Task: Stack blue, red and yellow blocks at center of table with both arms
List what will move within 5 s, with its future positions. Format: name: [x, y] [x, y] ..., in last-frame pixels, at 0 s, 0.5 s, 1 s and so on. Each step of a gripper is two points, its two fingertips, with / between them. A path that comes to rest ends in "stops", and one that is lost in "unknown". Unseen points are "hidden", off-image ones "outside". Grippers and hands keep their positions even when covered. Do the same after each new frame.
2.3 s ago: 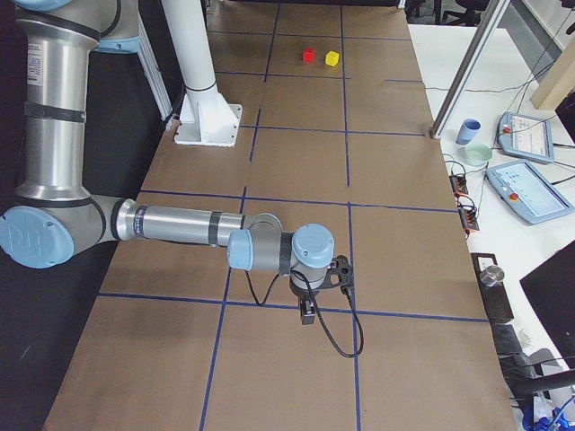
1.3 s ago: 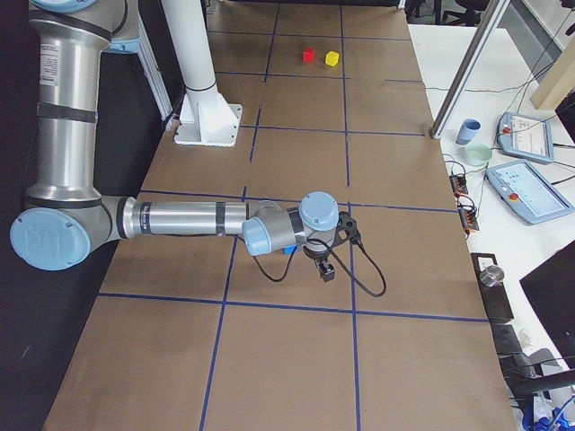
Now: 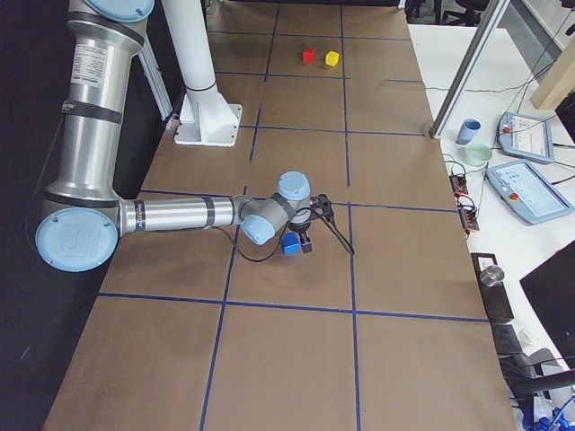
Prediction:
blue block: [290, 243] [290, 245] [290, 246] [294, 232] [303, 197] [316, 151] [317, 126] [315, 120] [313, 123] stops
robot's right gripper: [297, 227]/[305, 249] [290, 231]/[298, 253] [287, 235]/[294, 254] [290, 230]/[295, 243] [307, 191]/[311, 203] [315, 144]/[317, 154] [318, 116]/[318, 124] [314, 116]/[314, 123] [311, 121]/[311, 130] [313, 114]/[313, 128] [321, 105]/[321, 119]

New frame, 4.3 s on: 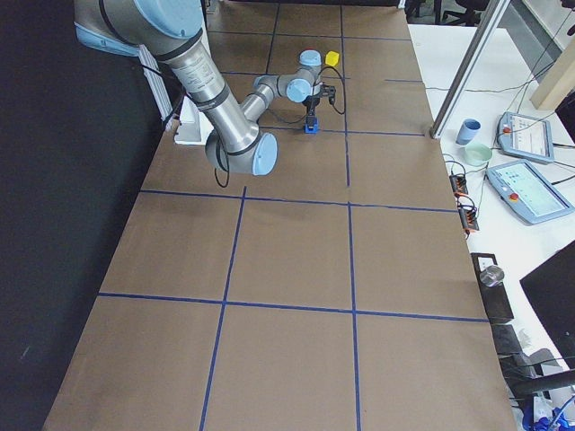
red block: hidden hidden hidden hidden [308, 56] [308, 56] [308, 56] [308, 56] [308, 56] [307, 62] [304, 73]
robot's left gripper: outside outside outside/[313, 0] outside/[329, 0] [335, 12]/[328, 20] [326, 35]/[322, 42] [318, 44]/[314, 52] [313, 47]/[309, 55] [311, 50]/[307, 57] [312, 52]/[309, 57] [313, 50]/[311, 55]
robot's right gripper: [311, 117]/[311, 130] [317, 108]/[317, 122] [334, 109]/[337, 124] [351, 155]/[361, 172] [329, 226]/[345, 250] [295, 267]/[309, 295] [294, 269]/[308, 297] [295, 268]/[308, 296] [295, 269]/[308, 297] [295, 268]/[308, 296] [292, 273]/[302, 302]

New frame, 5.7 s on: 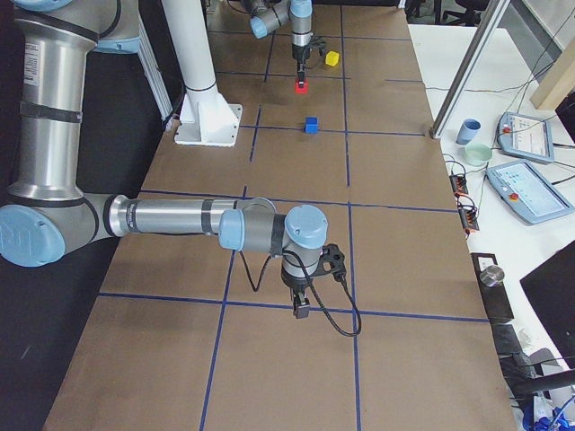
red block: [301, 86] [303, 97] [306, 108] [309, 115] stops
robot's left gripper: [301, 83]/[301, 89] [301, 101]/[301, 108] [305, 108]/[305, 115] [308, 111]/[308, 119] [313, 109]/[313, 117] [312, 110]/[313, 118] [312, 111]/[312, 118] [311, 111]/[312, 119] [312, 111]/[312, 119] [312, 107]/[314, 119] [316, 90]/[315, 101]

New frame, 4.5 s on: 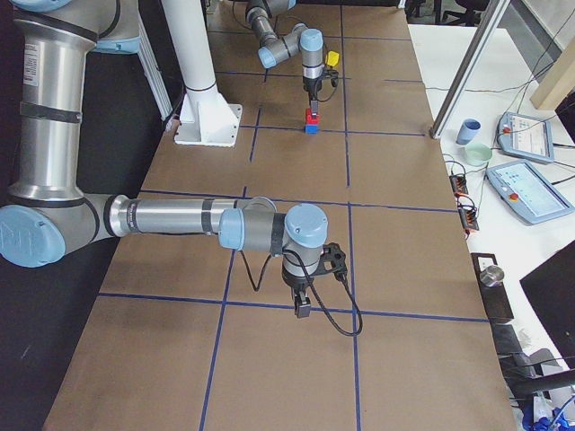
yellow block: [332, 58] [332, 58] [332, 58] [332, 58] [332, 58] [332, 58] [332, 59] [332, 59] [333, 61] [338, 66] [338, 73]
robot's left gripper: [312, 107]/[314, 119] [316, 90]/[315, 101] [330, 67]/[325, 77] [338, 45]/[331, 54] [340, 43]/[333, 50] [339, 46]/[333, 54] [335, 52]/[329, 60] [332, 55]/[327, 63] [332, 60]/[328, 65] [339, 62]/[337, 67] [338, 75]/[339, 79]

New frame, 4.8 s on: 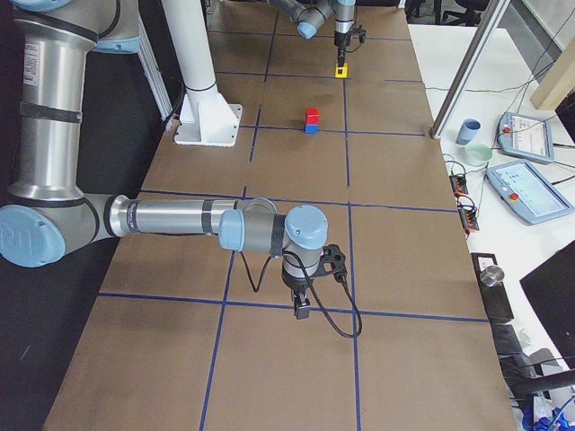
yellow block: [341, 70] [331, 80] [319, 93] [316, 102] [316, 105] stops
robot's left gripper: [340, 70]/[339, 74] [330, 80]/[332, 85] [314, 92]/[316, 98] [313, 101]/[315, 107] [313, 103]/[316, 110] [312, 101]/[315, 109] [311, 102]/[313, 110] [309, 103]/[311, 111] [309, 104]/[311, 111] [310, 101]/[312, 111] [312, 86]/[313, 97]

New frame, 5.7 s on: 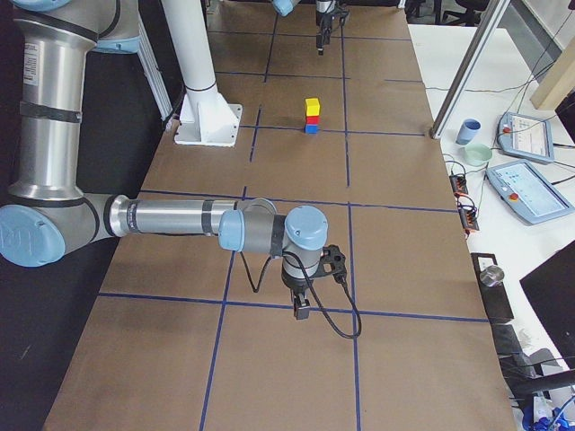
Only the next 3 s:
robot's left gripper: [327, 44]/[321, 54] [329, 11]/[323, 19] [313, 2]/[309, 9] outside/[306, 4] stops

